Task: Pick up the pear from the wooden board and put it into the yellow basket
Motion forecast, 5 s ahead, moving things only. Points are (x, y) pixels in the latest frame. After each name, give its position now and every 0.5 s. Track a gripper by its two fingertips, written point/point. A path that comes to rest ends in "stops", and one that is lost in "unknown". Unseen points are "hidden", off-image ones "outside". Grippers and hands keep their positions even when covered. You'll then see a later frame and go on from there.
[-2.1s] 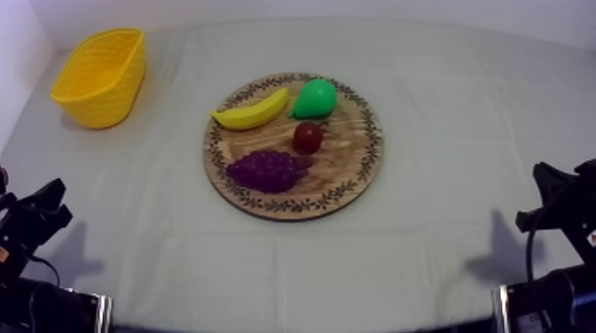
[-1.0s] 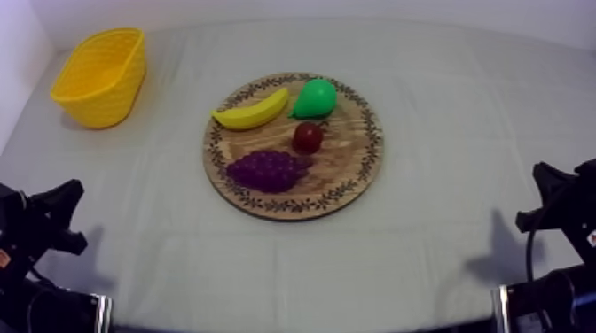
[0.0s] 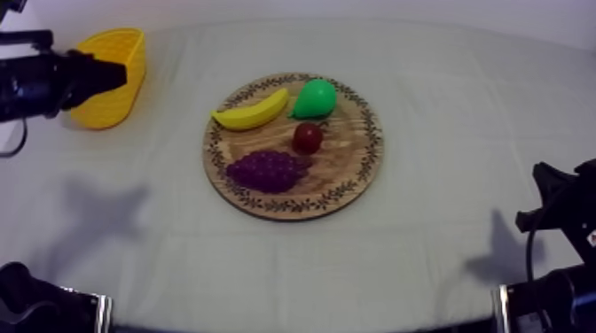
robot's left gripper: (130, 76)/(130, 76) (203, 22)/(203, 22) (283, 20)/(283, 20) (307, 35)/(307, 35) (295, 21)/(295, 22) (285, 22)/(298, 52) (279, 27)/(301, 67) (297, 61)/(321, 100) (304, 85)/(328, 121) (304, 91)/(323, 115) (310, 79)/(330, 106)

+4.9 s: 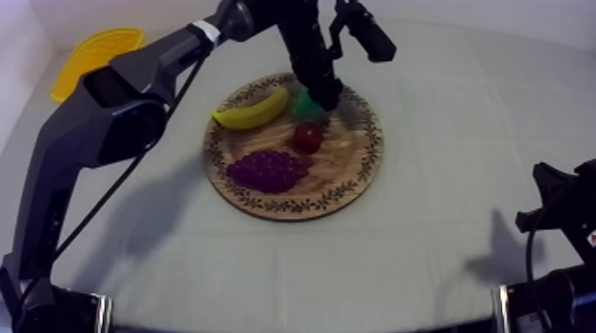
green toy pear: (317, 97) (298, 50) (248, 32) (176, 34) (105, 35) (96, 62) (108, 79) stops
robot's left gripper: (308, 85)/(328, 111) (304, 44)/(327, 75) (208, 8)/(234, 31) (110, 13)/(136, 25) (64, 27)/(91, 32) (82, 64)/(110, 65) (78, 69)/(118, 67) (75, 49)/(97, 46) (68, 27)/(75, 26) (66, 51)/(67, 51) (71, 145)/(72, 145)

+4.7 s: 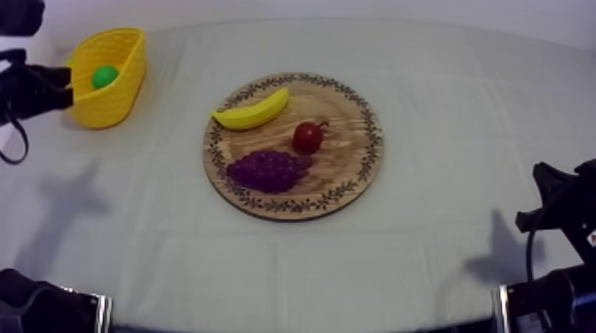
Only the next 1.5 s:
robot's left gripper: (69, 84)/(69, 84) (73, 171)/(74, 171) (69, 184)/(69, 184) (68, 175)/(68, 175)

